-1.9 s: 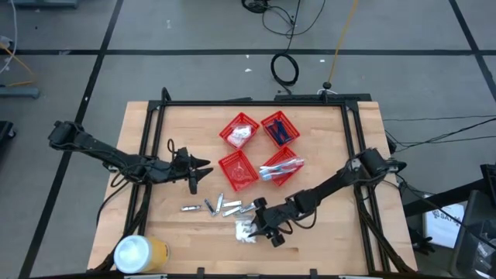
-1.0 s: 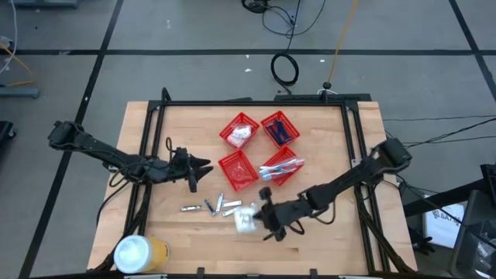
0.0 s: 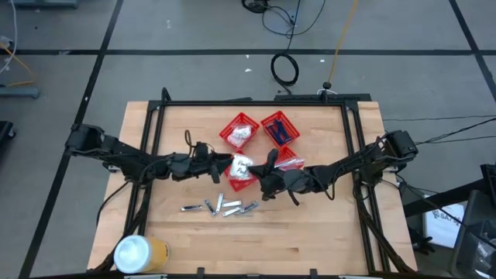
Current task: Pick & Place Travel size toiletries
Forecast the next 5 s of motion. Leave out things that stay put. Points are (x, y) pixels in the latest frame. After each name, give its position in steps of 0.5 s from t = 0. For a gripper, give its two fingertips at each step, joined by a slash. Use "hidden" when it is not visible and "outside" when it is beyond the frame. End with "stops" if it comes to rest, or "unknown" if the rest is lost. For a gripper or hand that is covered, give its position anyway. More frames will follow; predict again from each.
clear bag of white floss picks: (241, 167) (242, 166) (242, 170) (242, 172) (241, 167) (241, 162) (241, 161) (240, 154) (240, 139) (244, 131) (246, 128)
robot's left gripper: (233, 155)/(235, 159) (236, 153)/(239, 159) (234, 144)/(238, 151) (237, 151)/(239, 158) (237, 150)/(239, 158) (237, 151)/(239, 158) (238, 154)/(239, 156) (238, 154)/(238, 154) (234, 125)/(235, 125) (245, 118)/(246, 119) (245, 126)/(246, 127)
robot's right gripper: (248, 167)/(248, 167) (248, 168)/(248, 168) (249, 173)/(249, 173) (249, 169)/(249, 169) (248, 165)/(248, 165) (248, 159)/(248, 159) (248, 159)/(248, 159) (251, 166)/(253, 160) (276, 163)/(280, 149) (287, 154)/(293, 143) (291, 152)/(297, 141)

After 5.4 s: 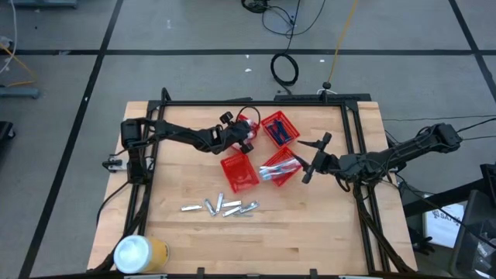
silver nail clipper: (191, 208) (191, 208) (191, 208) (191, 208) (191, 208) (191, 208) (191, 206) (191, 205) (205, 191) (219, 178) (233, 164)
robot's left gripper: (247, 126)/(248, 127) (247, 125)/(249, 129) (241, 116)/(249, 127) (221, 165)/(224, 177) (195, 197)/(200, 209) (187, 201)/(192, 212) (187, 202)/(191, 213) (188, 207)/(189, 208) (195, 207)/(196, 209) (214, 180)/(216, 183) (232, 166)/(233, 168)

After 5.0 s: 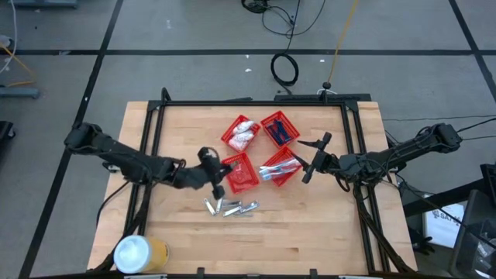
silver nail clipper: (233, 164) (236, 166) (239, 167) (239, 167) (239, 167) (237, 176) stops
robot's left gripper: (232, 166)/(233, 168) (240, 167)/(241, 170) (241, 169)/(242, 172) (241, 170)/(242, 173) (241, 170)/(242, 173) (239, 171)/(242, 177) (218, 195)/(219, 202) (214, 201)/(213, 209) (212, 204)/(211, 211) (210, 202)/(213, 209) (215, 198)/(217, 205)

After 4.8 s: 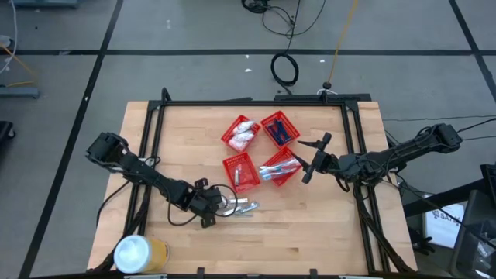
silver nail clipper: hidden (218, 202) (217, 203) (220, 178) (231, 163) (241, 165) (243, 168) (243, 169) stops
robot's left gripper: (214, 200)/(216, 208) (215, 200)/(216, 206) (214, 203)/(214, 206) (218, 182)/(219, 183) (238, 165)/(238, 166) (245, 167)/(245, 168) (245, 170)/(246, 171) stops

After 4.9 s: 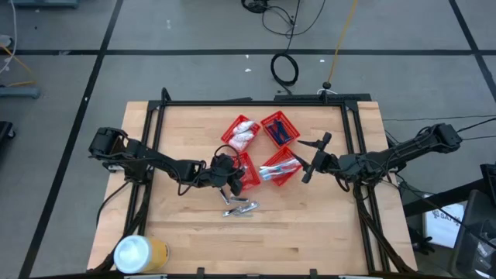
silver nail clipper: (224, 196) (224, 196) (224, 196) (224, 196) (226, 198) (228, 200) (229, 203) (221, 213) hidden hidden hidden
robot's left gripper: (243, 170)/(245, 173) (241, 168)/(247, 175) (242, 188)/(243, 199) (227, 204)/(228, 213) (224, 188)/(225, 195) (229, 192)/(228, 198) (222, 205)/(223, 211) (219, 205)/(221, 210) (220, 197)/(223, 203) (202, 215)/(206, 220) (207, 218)/(213, 222)

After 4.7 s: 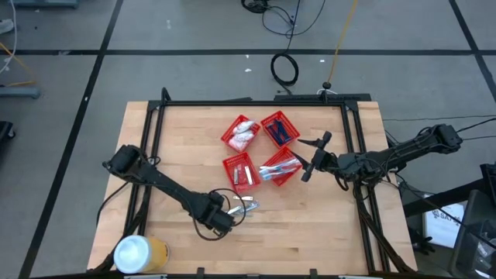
robot's left gripper: (203, 216)/(208, 220) (206, 218)/(212, 221) (207, 220)/(209, 222) (204, 210)/(204, 210) (222, 173)/(223, 174) (238, 165)/(239, 166) (242, 173)/(243, 174) (240, 172)/(244, 176) (253, 185)/(255, 193) (258, 201)/(259, 209) (254, 198)/(255, 205)

